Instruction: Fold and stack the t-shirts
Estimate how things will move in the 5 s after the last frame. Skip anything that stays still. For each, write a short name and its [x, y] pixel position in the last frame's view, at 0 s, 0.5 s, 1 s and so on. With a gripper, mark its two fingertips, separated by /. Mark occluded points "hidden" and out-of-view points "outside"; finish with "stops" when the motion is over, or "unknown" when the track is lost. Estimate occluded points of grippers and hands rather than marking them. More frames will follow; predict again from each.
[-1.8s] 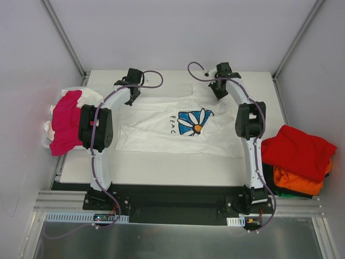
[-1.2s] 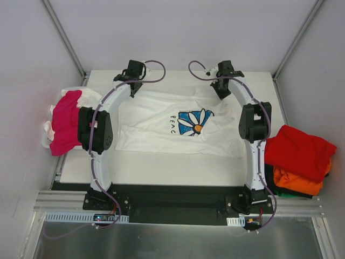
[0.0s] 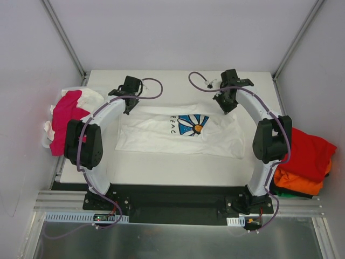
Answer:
robot's left gripper: [120, 109]/[120, 109] [118, 112]/[118, 112] [117, 118]/[118, 119] [115, 116]/[121, 122] [114, 105]/[127, 117] [117, 102]/[131, 114] [117, 103]/[132, 114] [117, 104]/[131, 116] [117, 106]/[131, 117] [117, 106]/[131, 117] [116, 108]/[130, 120]
robot's right gripper: [226, 113]/[226, 113] [224, 120]/[224, 120] [225, 128]/[225, 128] [225, 130]/[225, 130] [223, 136]/[226, 132] [222, 119]/[231, 111] [224, 122]/[232, 115] [227, 123]/[230, 121] [228, 123]/[228, 123] [224, 134]/[224, 134] [223, 152]/[223, 152]

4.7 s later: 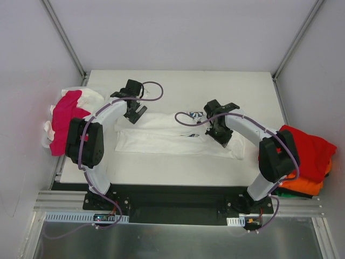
white t-shirt with blue daisy print: [181, 134] [181, 134] [182, 135] [182, 133] [182, 130] [182, 127] [182, 124] [183, 124] [185, 127] [185, 127] [181, 126]
robot's left gripper: [117, 108]/[130, 120] [116, 108]/[130, 120] [118, 107]/[132, 119] [120, 119]/[134, 130] [119, 124]/[132, 136] [121, 126]/[133, 139] [128, 130]/[139, 145] [140, 136]/[146, 153] [160, 145]/[160, 164] [178, 145]/[177, 164] [188, 144]/[187, 162]
robot's right gripper: [224, 146]/[224, 146] [220, 156]/[225, 149] [214, 148]/[225, 135] [214, 139]/[223, 124] [216, 130]/[224, 116] [216, 124]/[223, 110] [216, 111]/[224, 98] [214, 105]/[221, 92] [212, 103]/[218, 88] [207, 97]/[212, 82] [195, 94]/[198, 80]

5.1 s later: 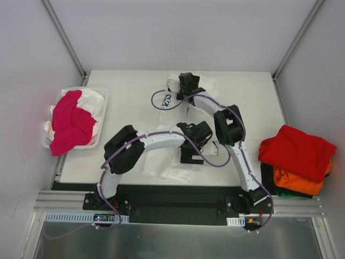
robot's left gripper: [188, 145]/[187, 163] [193, 143]/[192, 161] [195, 130]/[194, 149] [180, 108]/[182, 129] [142, 97]/[152, 116] [161, 109]/[167, 130] [122, 75]/[138, 92] [129, 72]/[144, 85] [122, 76]/[137, 88] [122, 80]/[137, 92] [121, 83]/[135, 94]
robot's right gripper: [193, 94]/[196, 79] [190, 91]/[192, 77] [197, 92]/[200, 77] [208, 95]/[216, 79] [210, 112]/[218, 97] [215, 93]/[225, 78] [231, 119]/[241, 103] [195, 147]/[197, 129] [179, 170]/[176, 151] [177, 178]/[173, 160] [178, 176]/[175, 158]

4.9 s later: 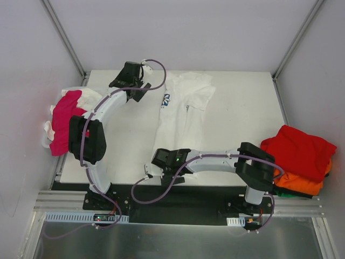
white t-shirt with blue daisy print: [181, 124] [181, 124] [181, 126] [179, 131] [181, 136] [183, 129] [185, 124] [185, 122] [185, 118] stops
robot's left gripper: [121, 82]/[136, 94] [119, 85]/[134, 97] [118, 89]/[133, 101] [117, 89]/[132, 101] [117, 92]/[131, 104] [116, 94]/[131, 106] stops
robot's right gripper: [178, 177]/[174, 159] [177, 177]/[175, 160] [175, 173]/[173, 165] [171, 174]/[171, 174] [178, 185]/[177, 185] [177, 162]/[177, 161] [186, 142]/[186, 142] [187, 133]/[187, 133] [186, 125]/[186, 125] [188, 127]/[189, 117] [190, 116]/[193, 105]

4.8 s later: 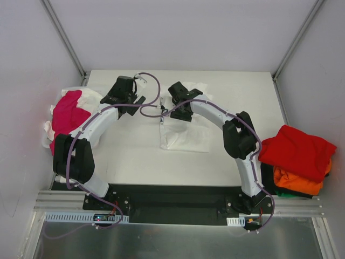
robot's left gripper: [115, 95]/[131, 107] [117, 95]/[132, 107] [116, 90]/[131, 102] [104, 84]/[121, 93] [103, 85]/[119, 94] [104, 86]/[119, 96] [105, 89]/[121, 98] [118, 99]/[132, 109] [122, 99]/[136, 110] [123, 99]/[137, 111] [120, 98]/[134, 110]
robot's right gripper: [189, 118]/[191, 107] [191, 114]/[194, 102] [186, 139]/[188, 123] [178, 143]/[179, 127] [170, 144]/[171, 128] [165, 147]/[166, 131] [166, 155]/[166, 137] [183, 156]/[183, 138] [186, 159]/[186, 141] [188, 153]/[189, 136] [185, 152]/[186, 139]

